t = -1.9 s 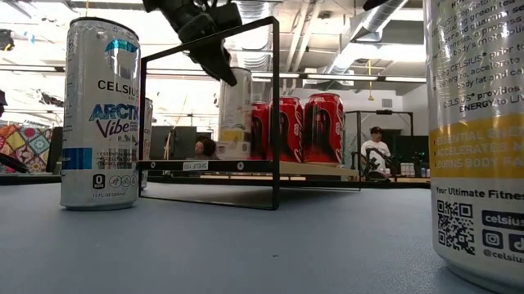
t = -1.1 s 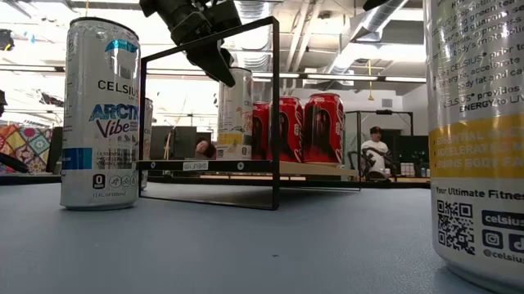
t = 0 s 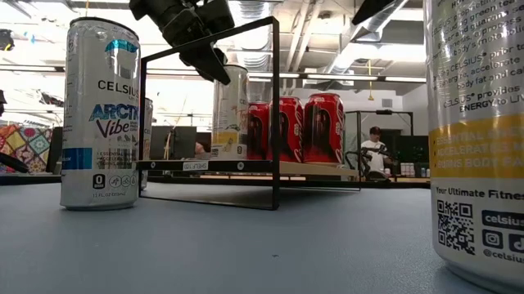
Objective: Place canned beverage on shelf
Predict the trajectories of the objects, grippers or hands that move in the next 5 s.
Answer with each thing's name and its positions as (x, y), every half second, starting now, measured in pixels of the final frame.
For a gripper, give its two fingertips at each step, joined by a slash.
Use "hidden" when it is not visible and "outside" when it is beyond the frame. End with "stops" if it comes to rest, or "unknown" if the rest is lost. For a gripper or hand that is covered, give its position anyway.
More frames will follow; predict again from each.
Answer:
robot's left gripper: (235, 85)/(231, 75) (236, 85)/(230, 75) (236, 84)/(229, 75) (236, 86)/(232, 81) (235, 86)/(230, 80) (236, 86)/(229, 76) (230, 72)/(222, 63) (206, 19)/outside outside outside outside
robot's right gripper: (351, 22)/(351, 22) (352, 22)/(352, 22) (351, 19)/(352, 24) (351, 19)/(352, 25) (352, 19)/(352, 25) (353, 19)/(353, 25) (350, 16)/(350, 23) (272, 11)/(273, 14) (213, 11)/(213, 11) (204, 40)/(204, 40) (215, 57)/(215, 57)

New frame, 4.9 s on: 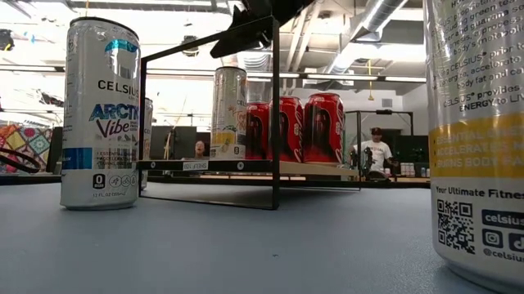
white and yellow Celsius can: (138, 144) (138, 144) (138, 144) (138, 144) (138, 144) (138, 144) (138, 144) (138, 144) (138, 144) (138, 144) (150, 120)
robot's left gripper: outside outside outside outside outside outside (156, 63)/(159, 52) (153, 88)/(147, 81) (146, 102)/(136, 96) (138, 121)/(130, 115) (141, 117)/(137, 113)
robot's right gripper: (213, 55)/(213, 55) (218, 75)/(218, 75) (219, 83)/(219, 83) (223, 86)/(223, 86) (220, 78)/(220, 78) outside outside outside outside outside outside

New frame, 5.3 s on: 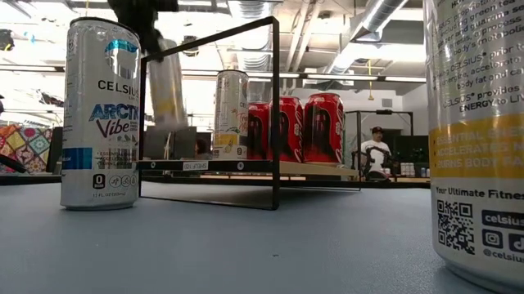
white and yellow Celsius can: (167, 85) (211, 62) (255, 39) (272, 44) (271, 69) (270, 84) (270, 93) (271, 98) (271, 104) (270, 107) (270, 108)
robot's left gripper: (165, 71)/(163, 62) outside outside (274, 32)/(266, 20) (273, 46)/(263, 34) (276, 64)/(266, 53) (277, 74)/(268, 63) (278, 72)/(268, 62) (280, 77)/(268, 70) (278, 84)/(269, 77) (279, 83)/(270, 75)

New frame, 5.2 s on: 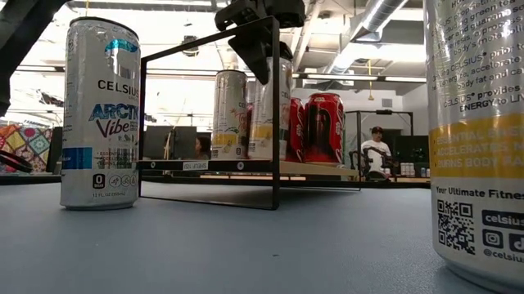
white and yellow Celsius can: (269, 109) (273, 100) (277, 92) (276, 90) (267, 98) (259, 107) (262, 111) (265, 112) (265, 114) (262, 114) (260, 113)
robot's left gripper: (279, 83)/(269, 74) (277, 83)/(267, 75) (280, 77)/(271, 68) (282, 60)/(271, 51) (280, 62)/(269, 57) (269, 80)/(255, 71) (269, 82)/(253, 72) (275, 79)/(258, 71) (274, 76)/(259, 68) (276, 71)/(262, 62) (273, 71)/(262, 58)

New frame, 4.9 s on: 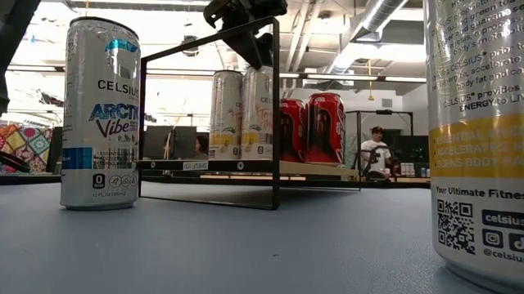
white and yellow Celsius can: (485, 127) (485, 127) (485, 127) (485, 127) (485, 127) (485, 127) (485, 127) (485, 127) (485, 127) (485, 127) (454, 107)
robot's left gripper: (273, 71)/(262, 59) (274, 72)/(266, 59) (283, 52)/(279, 37) (230, 17)/(228, 2) (215, 31)/(215, 14) outside outside outside outside outside outside

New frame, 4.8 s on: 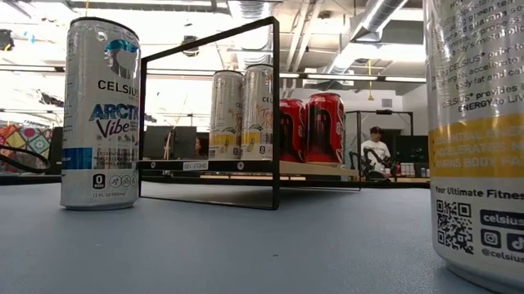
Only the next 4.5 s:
white and yellow Celsius can: (485, 127) (408, 76) (354, 48) (330, 60) (313, 76) (307, 88) (302, 99) (301, 104) (300, 106) (299, 108)
robot's right gripper: outside outside outside (351, 30)/(321, 38) (326, 57)/(300, 65) (313, 70)/(291, 78) (313, 72)/(291, 79) (311, 70)/(287, 78) (310, 72)/(287, 81) (308, 71)/(282, 80)

